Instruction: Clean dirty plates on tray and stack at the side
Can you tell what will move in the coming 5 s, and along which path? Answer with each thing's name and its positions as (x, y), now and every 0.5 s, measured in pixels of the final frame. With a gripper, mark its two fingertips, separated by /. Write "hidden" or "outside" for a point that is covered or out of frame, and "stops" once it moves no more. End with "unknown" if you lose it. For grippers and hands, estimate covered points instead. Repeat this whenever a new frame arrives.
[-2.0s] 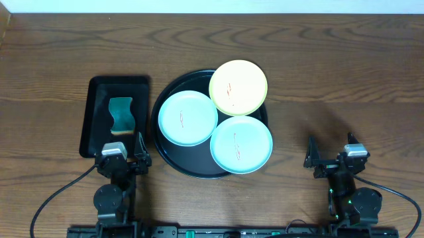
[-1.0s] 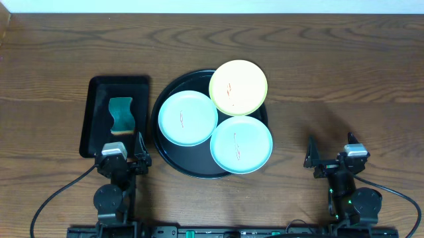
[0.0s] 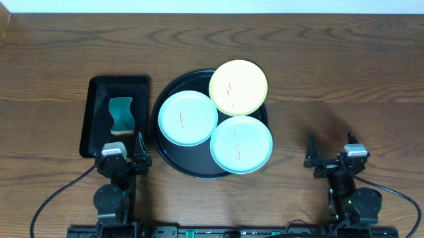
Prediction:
robot's left gripper: (113, 138)/(138, 134) (113, 137)/(139, 134) (111, 135)/(137, 131) (101, 104)/(130, 100) (105, 80)/(134, 76) (116, 92)/(142, 88) (115, 91)/(142, 87) (88, 99)/(115, 89) (93, 104)/(118, 95) (94, 105)/(120, 96) (107, 110)/(125, 105)
robot's right gripper: (310, 136)/(347, 133) (311, 136)/(346, 133) (316, 130)/(354, 127) (325, 99)/(367, 95) (304, 73)/(337, 71) (274, 64)/(296, 67) (227, 80)/(244, 82) (213, 106)/(221, 106) (215, 113)/(220, 113) (216, 117)/(216, 117) (215, 116)/(215, 116)

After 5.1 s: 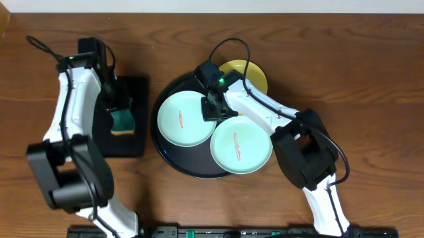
green and yellow sponge: (122, 116) (122, 116) (120, 109) (127, 100) (170, 107) (181, 116) (182, 116) (179, 114) (169, 104) (128, 90) (98, 95)
robot's left gripper: (110, 112)/(126, 108) (119, 119)/(130, 116) (124, 117)/(126, 117) (126, 95)/(128, 95) (171, 108)/(173, 108) (186, 116)/(188, 116) (172, 117)/(174, 116) (183, 118)/(185, 118) (169, 108)/(171, 108) (114, 87)/(116, 86) (93, 95)/(95, 94)
robot's right gripper: (215, 116)/(215, 116) (215, 116)/(215, 116) (215, 116)/(215, 116) (215, 115)/(215, 115) (215, 115)/(215, 115) (215, 115)/(215, 115) (215, 115)/(215, 115) (215, 115)/(215, 115) (215, 115)/(215, 115) (212, 115)/(212, 115) (211, 98)/(211, 98)

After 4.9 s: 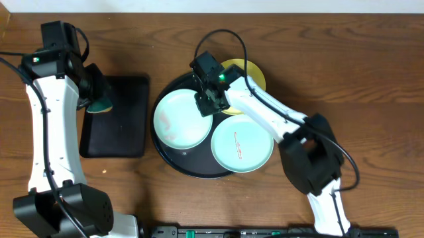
light green plate: (183, 119) hidden (190, 95) (194, 97) (216, 100) (249, 103) (282, 106) (296, 108) stops
light green plate: (242, 143) (242, 143) (242, 143) (242, 143) (242, 143) (242, 143) (242, 143) (242, 143) (242, 144) (237, 144) (224, 143)
robot's right gripper: (209, 105)/(209, 105) (207, 87)/(207, 87) (208, 77)/(208, 77) (209, 92)/(209, 92) (288, 62)/(288, 62) (331, 94)/(331, 94) (323, 110)/(325, 110) (314, 102)/(325, 105) (268, 131)/(280, 131) (262, 139)/(266, 139) (240, 125)/(240, 125)

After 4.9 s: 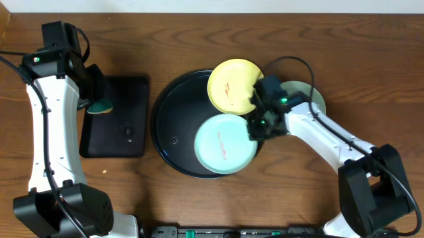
green and yellow sponge: (98, 96) (126, 106) (154, 116) (182, 126) (185, 133) (187, 139) (195, 137) (198, 135) (191, 125) (173, 108) (134, 104)
light green plate: (226, 143) (216, 142) (205, 140) (195, 138) (194, 139) (194, 139) (194, 139) (195, 139) (195, 138) (195, 138) (193, 135)
robot's left gripper: (93, 96)/(95, 95) (98, 102)/(100, 101) (148, 109)/(150, 108) (182, 125)/(184, 125) (196, 137)/(198, 137) (182, 138)/(183, 138) (198, 138)/(199, 138) (189, 140)/(191, 140) (187, 124)/(189, 123) (165, 109)/(166, 109) (122, 101)/(124, 100)
robot's right gripper: (251, 132)/(251, 132) (223, 131)/(223, 131) (224, 133)/(224, 133) (224, 133)/(224, 133) (224, 133)/(224, 133) (223, 133)/(223, 133) (223, 133)/(223, 133) (223, 133)/(223, 133) (224, 132)/(224, 132) (223, 132)/(223, 132) (221, 125)/(221, 125)

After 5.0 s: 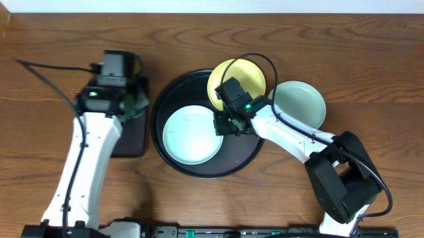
green and yellow sponge: (134, 104) (117, 110) stops
light green plate: (193, 135) (194, 136) (195, 137) (195, 138) (195, 138) (195, 134) (204, 108) (200, 86) (202, 97) (212, 102) (266, 86)
robot's left gripper: (122, 101)/(124, 100) (106, 107)/(108, 106) stops
robot's right gripper: (221, 125)/(221, 125) (223, 127)/(223, 127) (224, 130)/(224, 130) (223, 131)/(223, 131) (222, 131)/(224, 131) (222, 129)/(222, 129) (230, 94)/(230, 94) (223, 83)/(223, 83) (226, 84)/(226, 84) (233, 93)/(233, 93) (311, 87)/(311, 87)

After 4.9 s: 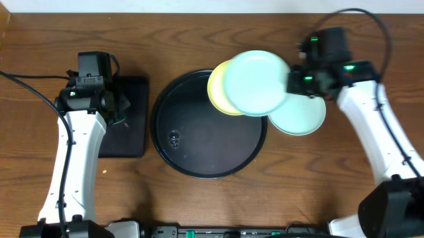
green and yellow sponge: (117, 110) (117, 110) (117, 110) (120, 110) (123, 110) (123, 110) (123, 110) (124, 110) (142, 108) (166, 107) (189, 112)
light green plate: (257, 83) (304, 95) (296, 107) stops
yellow plate: (237, 87) (237, 87) (237, 87) (237, 87) (237, 87) (237, 87) (235, 87) (231, 93) (216, 103) (208, 107) (208, 107)
robot's left gripper: (106, 107)/(108, 106) (106, 107)/(108, 106) (107, 107)/(108, 106) (113, 108)/(114, 107) (116, 109)/(118, 108) (116, 109)/(118, 108) (116, 109)/(118, 108) (117, 108)/(119, 107) (138, 104)/(140, 103) (160, 102)/(162, 102) (190, 109)/(192, 108)
robot's right gripper: (293, 84)/(293, 84) (335, 101)/(335, 101) (311, 100)/(324, 103) (283, 73)/(297, 74) (262, 80)/(274, 80) (262, 80)/(266, 79) (262, 80)/(263, 80) (260, 86)/(260, 86) (237, 97)/(237, 97) (235, 106)/(235, 106) (235, 106)/(235, 106)

